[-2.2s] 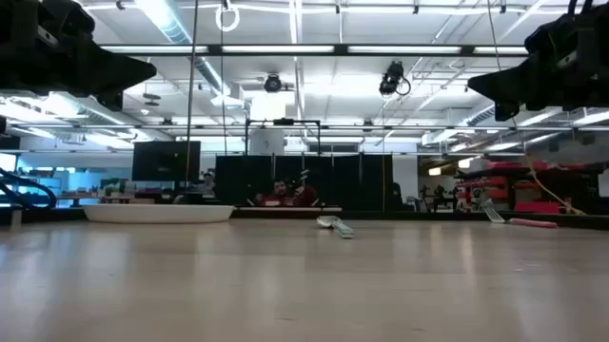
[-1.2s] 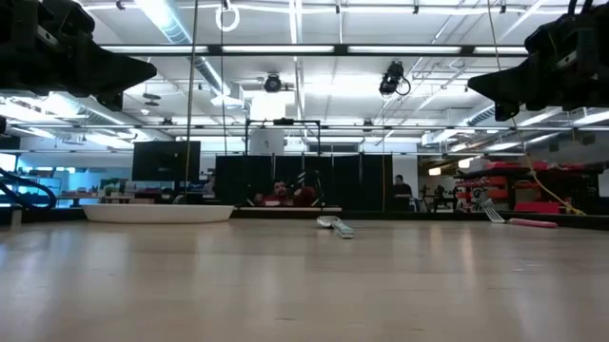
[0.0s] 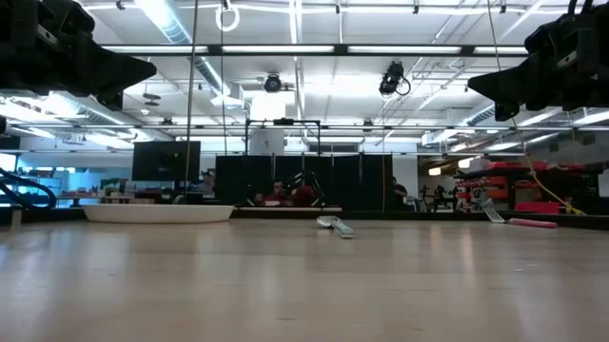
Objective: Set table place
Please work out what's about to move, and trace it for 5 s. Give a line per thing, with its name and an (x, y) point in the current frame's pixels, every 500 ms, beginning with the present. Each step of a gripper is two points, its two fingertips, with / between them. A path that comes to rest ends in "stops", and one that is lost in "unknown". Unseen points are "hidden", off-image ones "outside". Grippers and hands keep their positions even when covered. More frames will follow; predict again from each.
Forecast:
robot's left gripper: (155, 73)/(153, 71) (154, 72)/(154, 71) (154, 76)/(154, 75) (150, 57)/(150, 57) (142, 54)/(142, 54) (89, 66)/(89, 66) outside outside outside outside outside
robot's right gripper: (469, 85)/(468, 86) (469, 85)/(468, 86) (469, 81)/(468, 82) (483, 45)/(482, 45) (490, 45)/(490, 45) (484, 42)/(484, 42) (498, 22)/(498, 22) (506, 14)/(506, 14) (500, 18)/(500, 18) (500, 18)/(500, 18) (505, 18)/(505, 18)

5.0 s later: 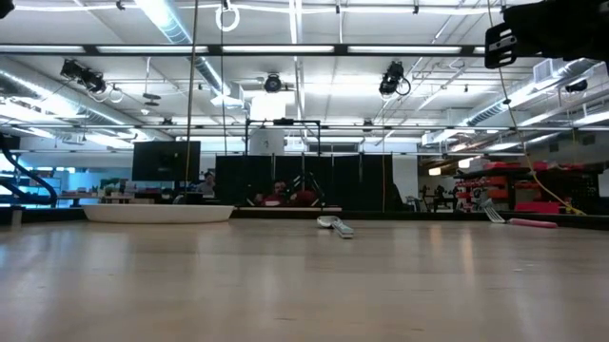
lavender bowl: hidden hidden hidden hidden hidden hidden (103, 40) (204, 102) (193, 124) (184, 145) (182, 163)
robot's left gripper: outside outside outside outside outside outside (140, 77)/(139, 76) (188, 112)/(188, 112) (168, 130)/(168, 130) (155, 151)/(155, 151) (151, 176)/(151, 176)
robot's right gripper: (505, 18)/(505, 18) (511, 15)/(511, 15) (514, 19)/(513, 19) (518, 17)/(517, 18) (518, 17)/(517, 18) (518, 16)/(517, 17) (503, 25)/(502, 26) (457, 49)/(457, 49) stops

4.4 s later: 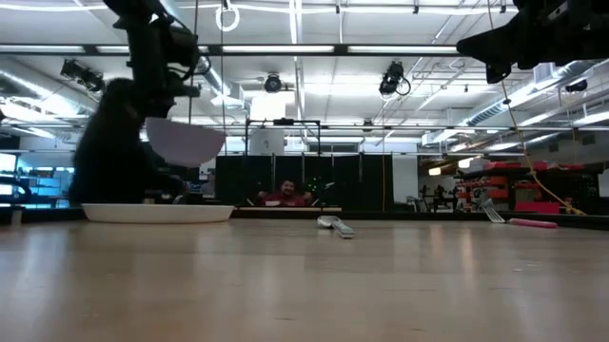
lavender bowl: (185, 142) (182, 159) (180, 177) (178, 185) (176, 188) stops
robot's left gripper: (158, 139)/(159, 139) (150, 176)/(151, 176) (150, 177)/(150, 177) (146, 179)/(146, 179) (140, 185)/(141, 185) (138, 186)/(143, 186) (134, 184)/(146, 184) (138, 158)/(147, 159) (157, 111)/(163, 110) (177, 89)/(181, 89) (194, 83)/(196, 82)
robot's right gripper: (456, 50)/(456, 51) (456, 50)/(456, 51) (456, 51)/(456, 51) (456, 51)/(456, 51) (456, 51)/(456, 52) (456, 52)/(456, 52) (456, 52)/(456, 53) (456, 51)/(456, 52) (420, 72)/(420, 72) (374, 119)/(374, 119) (367, 157)/(368, 158)

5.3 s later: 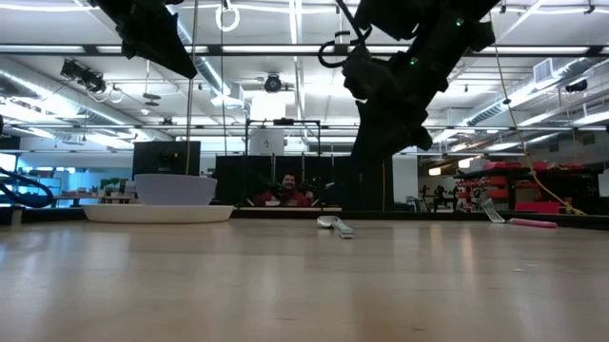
metal spoon with pale green handle: (336, 226) (336, 226) (337, 226) (338, 226) (340, 226) (340, 225) (333, 192) (323, 152) (316, 132) (311, 120) (311, 90)
robot's left gripper: (194, 75)/(195, 74) (195, 71)/(196, 70) (195, 71)/(196, 70) (195, 71)/(196, 70) (195, 71)/(196, 70) (194, 71)/(195, 71) (194, 71)/(195, 71) (194, 71)/(195, 71) (205, 80)/(207, 78) (228, 85)/(235, 78) (245, 88)/(255, 85)
robot's right gripper: (353, 168)/(358, 171) (329, 194)/(336, 197) (330, 208)/(338, 210) (334, 218)/(342, 220) (336, 232)/(344, 233) (342, 234)/(343, 234) (330, 200)/(331, 200) (317, 144)/(317, 144) (315, 126)/(316, 127) (310, 119)/(311, 119) (308, 95)/(308, 96)

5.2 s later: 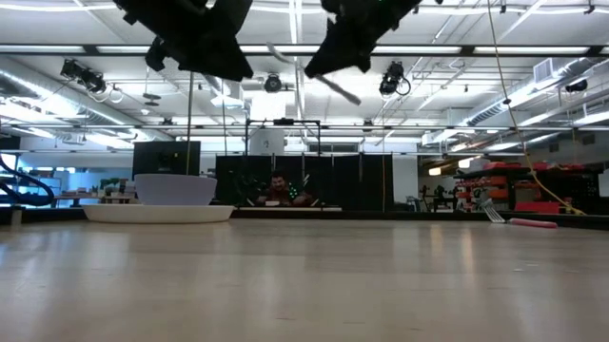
metal spoon with pale green handle: (312, 73) (304, 39) (301, 34) (307, 36) (313, 39) stops
robot's left gripper: (241, 78)/(251, 74) (241, 88)/(249, 88) (250, 98)/(255, 99) (272, 89)/(286, 93) (311, 82)/(320, 87) (320, 68)/(327, 64) (345, 65)/(352, 57) (341, 77)/(350, 70) (337, 68)/(346, 61) (340, 66)/(347, 60) (342, 63)/(348, 58)
robot's right gripper: (309, 74)/(310, 74) (297, 32)/(297, 33) (297, 34)/(297, 35) (308, 43)/(309, 44) (314, 41)/(315, 41) (314, 40)/(315, 40) (313, 39)/(314, 39) (314, 39)/(314, 39) (313, 39)/(314, 39) (316, 42)/(317, 42) (311, 40)/(312, 40)

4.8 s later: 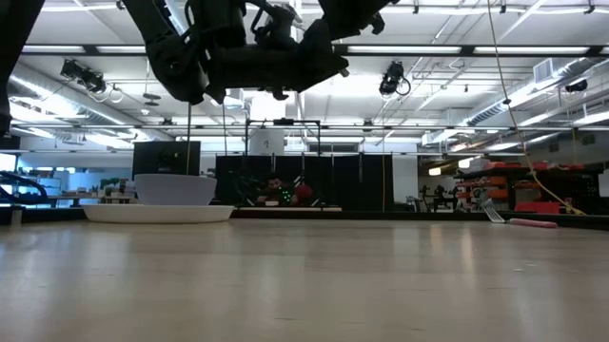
metal spoon with pale green handle: (315, 38) (314, 41) (320, 42) (326, 44) (320, 39) (271, 51) (200, 96) (160, 138) (144, 163) (147, 169) (150, 174)
robot's left gripper: (341, 65)/(348, 60) (342, 63)/(345, 61) (342, 67)/(345, 65) (345, 73)/(347, 71) (339, 69)/(342, 67) (273, 75)/(275, 73) (181, 122)/(184, 120) (119, 147)/(122, 146) (113, 173)/(116, 173) (109, 180)/(114, 179) (109, 180)/(114, 179)
robot's right gripper: (314, 42)/(314, 42) (312, 40)/(312, 40) (310, 41)/(314, 42) (318, 37)/(324, 39) (347, 23)/(351, 26) (363, 32)/(366, 35) stops

